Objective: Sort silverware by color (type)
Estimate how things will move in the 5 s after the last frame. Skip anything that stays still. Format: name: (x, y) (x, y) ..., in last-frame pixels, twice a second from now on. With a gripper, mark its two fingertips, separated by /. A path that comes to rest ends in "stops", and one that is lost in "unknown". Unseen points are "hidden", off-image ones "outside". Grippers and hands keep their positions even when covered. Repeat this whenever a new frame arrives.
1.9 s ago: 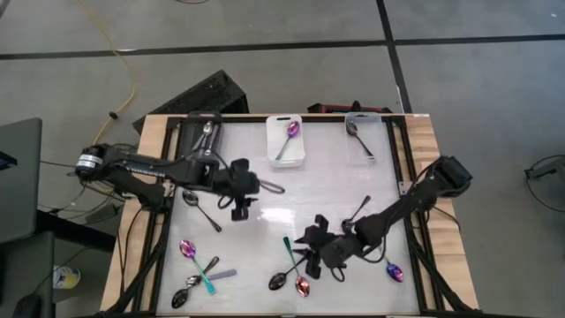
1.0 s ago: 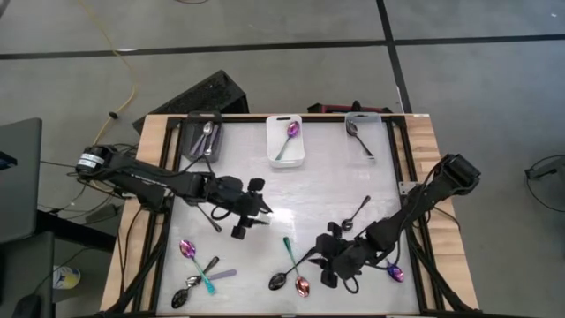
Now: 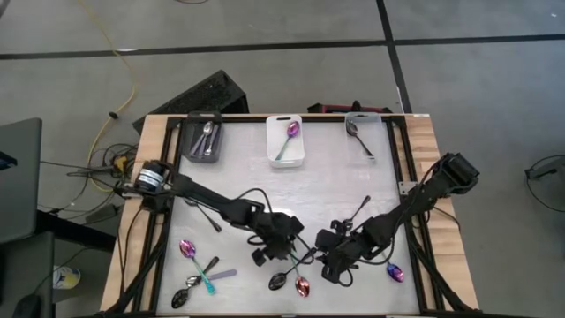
iridescent spoon with copper bowl: (296, 269) (297, 268) (299, 266) (299, 263) (291, 213) (284, 122) (287, 127) (287, 131) (287, 132) (287, 133) (288, 140)
robot's left gripper: (296, 251)/(289, 258) (296, 258)/(288, 263) (294, 253)/(291, 256) (292, 252)/(292, 252) (276, 202)/(276, 202) (274, 131)/(274, 131) (279, 133)/(279, 133) (283, 140)/(283, 140) stops
robot's right gripper: (316, 259)/(318, 251) (317, 262)/(318, 253) (320, 270)/(322, 262) (321, 274)/(324, 266) (324, 273)/(326, 265) (323, 271)/(325, 263) (324, 273)/(326, 265) (324, 274)/(325, 265) stops

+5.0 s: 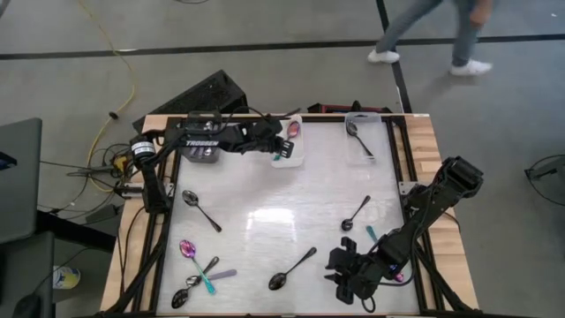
black spoon with round bowl: (355, 215) (355, 215) hidden hidden hidden hidden (349, 197) (362, 152) (365, 136) stops
robot's left gripper: (280, 141)/(283, 142) (289, 131)/(295, 137) (272, 142)/(274, 152) (238, 156)/(239, 167) (231, 155)/(233, 165) (235, 158)/(237, 169) (242, 157)/(244, 167) (249, 163)/(250, 173) (249, 163)/(249, 174) (249, 169)/(249, 180) (254, 186)/(253, 197)
robot's right gripper: (325, 278)/(326, 269) (328, 280)/(329, 272) (349, 236)/(350, 228) (356, 217)/(352, 210) (365, 216)/(361, 209) (357, 220)/(353, 215) (345, 195)/(345, 195) (362, 130)/(362, 130) (360, 135)/(365, 131) (351, 138)/(359, 132) (309, 230)/(308, 219)

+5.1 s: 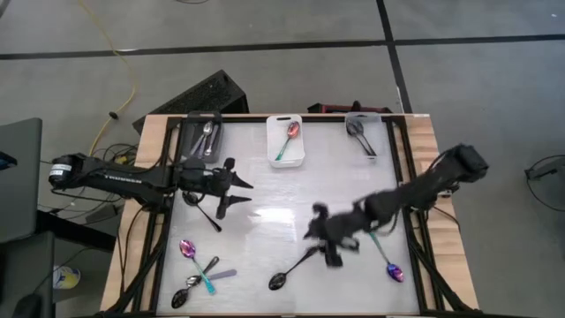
long black spoon: (290, 270) (291, 268) (293, 266) (302, 236) (324, 164) (352, 141) (362, 136) stops
robot's left gripper: (253, 188)/(252, 198) (253, 190)/(252, 200) (251, 197)/(250, 207) stops
robot's right gripper: (306, 250)/(303, 238) (291, 275)/(286, 264) (292, 275)/(287, 266) (291, 250)/(291, 249) (321, 168)/(321, 167) (353, 134)/(354, 133) (359, 130)/(360, 130) (360, 130)/(362, 129) (347, 135)/(353, 131) (334, 212)/(336, 207) (361, 258)/(365, 254)

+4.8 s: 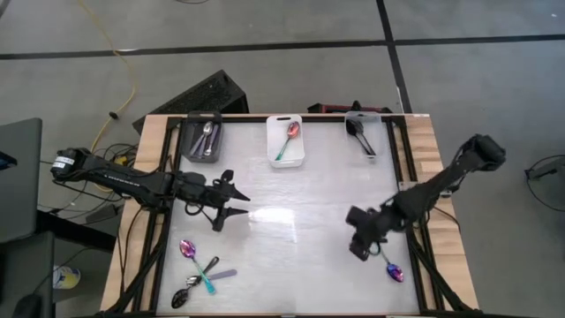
iridescent spoon with purple bowl: (387, 257) (387, 257) (387, 257) (384, 258) (348, 239) (305, 201) (289, 150) (289, 146) (288, 141) stops
robot's left gripper: (250, 201)/(249, 211) (251, 200)/(250, 211) (251, 201)/(249, 212) (251, 201)/(249, 211) (251, 201)/(249, 211) (251, 201)/(249, 212) (248, 207)/(246, 217) (248, 202)/(247, 212) (248, 202)/(247, 212) (248, 202)/(247, 213) (236, 214)/(234, 224)
robot's right gripper: (350, 245)/(352, 240) (381, 253)/(386, 250) (382, 253)/(388, 249) (381, 258)/(384, 255) (349, 245)/(349, 244) (303, 201)/(303, 200) (292, 131)/(291, 130) (280, 128)/(279, 128) (288, 132)/(287, 130) (290, 133)/(286, 129) (310, 182)/(309, 176)

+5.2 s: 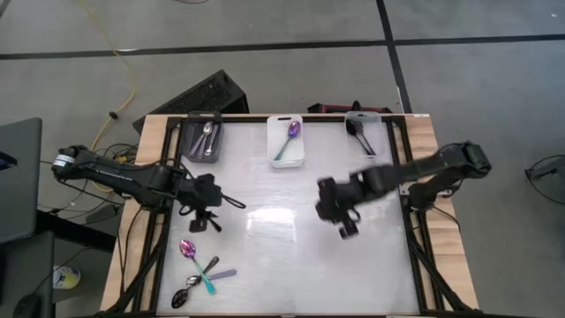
glossy black spoon: (200, 209) (200, 209) (200, 209) hidden hidden (284, 217) (289, 219) (290, 217) (293, 214) (315, 187) (341, 155)
robot's left gripper: (220, 207)/(219, 217) (214, 210)/(212, 219) (201, 206)/(196, 214) (202, 209)/(200, 213) (217, 204)/(217, 204) (277, 217)/(277, 217) (296, 222)/(296, 222) (296, 218)/(296, 218) (297, 217)/(297, 217) (299, 210)/(299, 210) (280, 193)/(279, 201)
robot's right gripper: (322, 217)/(320, 211) (327, 255)/(325, 249) (328, 256)/(326, 249) (327, 253)/(325, 247) (327, 254)/(325, 247) (321, 244)/(322, 238) (298, 227)/(299, 220) (294, 223)/(294, 216) (292, 220)/(292, 207) (293, 208)/(293, 207) (327, 165)/(328, 164)

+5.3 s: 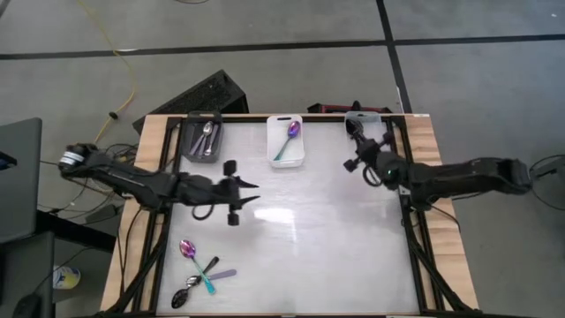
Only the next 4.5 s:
silver spoon: (210, 277) (210, 277) (210, 277) (210, 277) (210, 277) (210, 277) (210, 277) (210, 277) (215, 268) (222, 257)
large black spoon: (193, 284) (193, 284) (193, 284) (193, 284) (193, 284) (193, 284) (193, 284) (193, 284) (198, 280) (205, 275)
robot's left gripper: (261, 187)/(261, 195) (246, 180)/(247, 187) (245, 180)/(246, 188) (245, 181)/(246, 188) (245, 186)/(245, 193) (233, 218)/(230, 225) (211, 244)/(208, 251) (200, 257)/(198, 262) (198, 261)/(196, 266) (202, 257)/(202, 257)
robot's right gripper: (353, 135)/(354, 134) (362, 117)/(363, 117) (359, 120)/(365, 118) (353, 131)/(362, 125) (337, 180)/(338, 171) (310, 224)/(308, 214) (292, 238)/(290, 227) stops

